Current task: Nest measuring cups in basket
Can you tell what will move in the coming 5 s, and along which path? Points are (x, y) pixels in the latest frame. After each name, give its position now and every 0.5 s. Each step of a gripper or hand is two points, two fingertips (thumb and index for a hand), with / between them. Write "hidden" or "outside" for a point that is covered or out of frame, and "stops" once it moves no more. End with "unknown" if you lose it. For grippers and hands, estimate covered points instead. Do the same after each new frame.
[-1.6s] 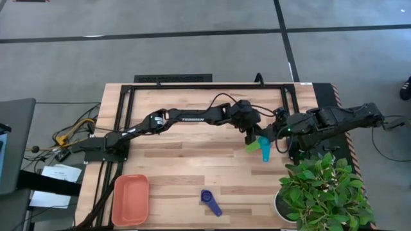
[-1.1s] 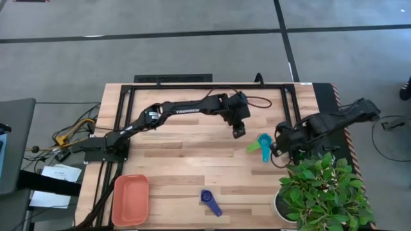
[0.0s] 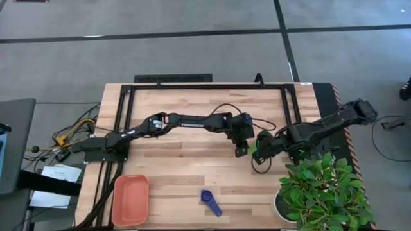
robot's left gripper: (249, 148)/(249, 148) (250, 148)/(250, 148) (250, 148)/(250, 148) (250, 147)/(250, 147) (247, 147)/(247, 147) (234, 137)/(234, 137) (219, 144)/(219, 144) (202, 171)/(202, 171) (196, 187)/(200, 189) (196, 188)/(202, 192) (200, 191)/(204, 194)
robot's right gripper: (258, 155)/(259, 155) (257, 156)/(258, 156) (271, 156)/(271, 156) (261, 154)/(262, 154) (258, 154)/(258, 154) (257, 141)/(259, 140) (260, 131)/(262, 130) (260, 120)/(262, 119) (258, 115)/(260, 113) (258, 117)/(260, 115) (257, 119)/(259, 117)

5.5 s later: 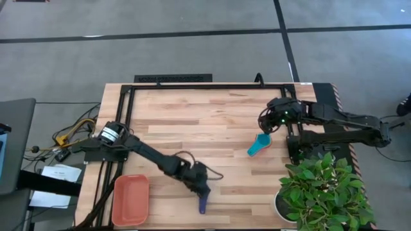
purple measuring cup: (203, 200) (211, 164) (230, 129) (239, 122) (245, 121) (251, 120) (256, 130) (260, 140) (263, 144) stops
robot's left gripper: (202, 187)/(202, 187) (212, 154)/(212, 154) (227, 118)/(227, 118) (252, 110)/(252, 110) (252, 111)/(252, 111) (253, 111)/(253, 111) (250, 109)/(250, 110) (244, 108)/(246, 110) stops
robot's right gripper: (258, 120)/(260, 119) (264, 126)/(265, 125) (274, 130)/(276, 129) (272, 128)/(274, 128) (258, 120)/(262, 119) (250, 123)/(253, 123) (255, 131)/(255, 131) (260, 144)/(261, 144) (262, 146)/(263, 147) stops

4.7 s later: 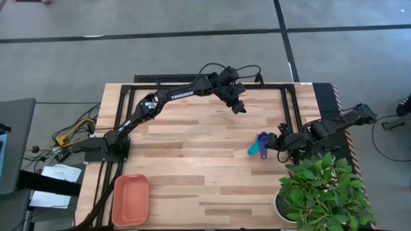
teal measuring cup: (259, 144) (258, 144) (258, 144) (258, 144) (257, 143) (256, 143) (256, 143) (252, 143) (247, 144) (243, 144) (243, 144)
purple measuring cup: (263, 144) (259, 145) (259, 145) (259, 145) (256, 143) (256, 143) (256, 143) (252, 143) (246, 144) (242, 144) (242, 144)
green measuring cup: (259, 144) (259, 144) (259, 144) (259, 144) (257, 144) (257, 144) (257, 144) (253, 144) (247, 144) (243, 144) (243, 144)
orange measuring cup: (260, 144) (260, 144) (260, 144) (260, 144) (258, 144) (258, 144) (258, 144) (253, 144) (248, 144) (244, 144) (244, 144)
hand on the left: outside outside outside outside (182, 18)/(180, 22) (241, 30)/(239, 35) (284, 53)/(281, 58) (346, 90)/(342, 95) (388, 114)/(383, 119) outside outside
robot's left gripper: (245, 109)/(246, 111) (245, 110)/(247, 111) (241, 125)/(243, 127) (245, 139)/(246, 141) (246, 141)/(246, 144) (243, 138)/(244, 141) (237, 117)/(239, 119) (233, 114)/(234, 116) (225, 117)/(226, 119) (221, 122)/(222, 125) (217, 136)/(218, 139)
robot's right gripper: (264, 146)/(266, 147) (263, 147)/(265, 148) (267, 153)/(268, 153) (263, 152)/(264, 152) (256, 150)/(257, 150) (261, 156)/(261, 156) (270, 156)/(272, 154) (264, 151)/(268, 144) (253, 151)/(258, 144) (250, 145)/(254, 139) (251, 146)/(254, 139)

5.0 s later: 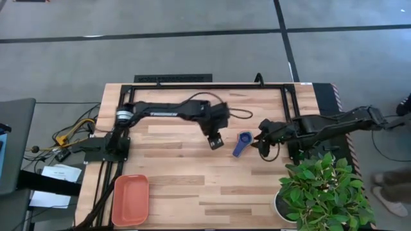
robot's left gripper: (217, 136)/(218, 139) (211, 140)/(214, 143) (228, 138)/(232, 144) (228, 134)/(234, 143) (229, 134)/(237, 143) (232, 132)/(241, 141) (238, 138)/(246, 148) (234, 140)/(243, 149) (235, 141)/(244, 150) (233, 141)/(242, 151) (231, 141)/(239, 151)
robot's right gripper: (251, 146)/(254, 139) (249, 142)/(251, 137) (250, 121)/(253, 118) (253, 120)/(256, 117) (252, 116)/(256, 113) (252, 116)/(256, 113) (252, 117)/(256, 114) stops

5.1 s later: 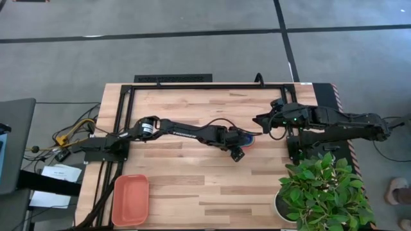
teal measuring cup: (241, 142) (241, 141) (240, 140) (240, 139) (240, 139) (240, 138) (240, 137) (240, 133) (240, 130) stops
purple measuring cup: (241, 141) (240, 140) (240, 139) (240, 138) (240, 138) (239, 137) (239, 136) (239, 133) (239, 130) stops
green measuring cup: (242, 142) (241, 141) (241, 140) (241, 140) (241, 139) (240, 139) (240, 137) (240, 134) (240, 131) stops
orange measuring cup: (243, 142) (242, 142) (242, 141) (241, 141) (241, 141) (241, 140) (241, 139) (241, 136) (241, 133) stops
robot's left gripper: (230, 141)/(238, 151) (231, 143)/(236, 149) (233, 138)/(238, 147) (233, 136)/(238, 145) (235, 136)/(238, 145) (236, 136)/(238, 144) (235, 137)/(237, 143) (235, 136)/(237, 141) (235, 132)/(237, 137) (229, 130)/(231, 135) (231, 129)/(233, 134)

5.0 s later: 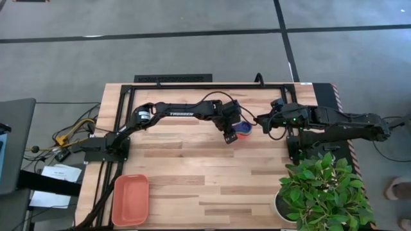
teal measuring cup: (238, 128) (240, 128) (236, 127) (236, 127) (236, 127) (236, 126) (236, 126) (237, 124) (237, 123) (235, 123) (231, 123)
purple measuring cup: (238, 128) (240, 127) (236, 126) (236, 126) (236, 126) (236, 125) (236, 124) (236, 123) (236, 122) (235, 121) (231, 121)
green measuring cup: (239, 129) (241, 128) (237, 128) (237, 128) (237, 128) (237, 127) (237, 126) (237, 125) (237, 124) (236, 124) (232, 124)
orange measuring cup: (240, 131) (241, 130) (238, 129) (238, 129) (238, 129) (238, 128) (238, 128) (238, 127) (238, 126) (237, 126) (233, 126)
robot's left gripper: (231, 129)/(233, 134) (234, 128)/(236, 133) (230, 126)/(232, 132) (230, 126)/(232, 134) (231, 124)/(234, 133) (231, 123)/(233, 132) (232, 125)/(233, 129) (231, 124)/(233, 129) (231, 124)/(233, 129) (233, 120)/(234, 125) (230, 120)/(232, 125)

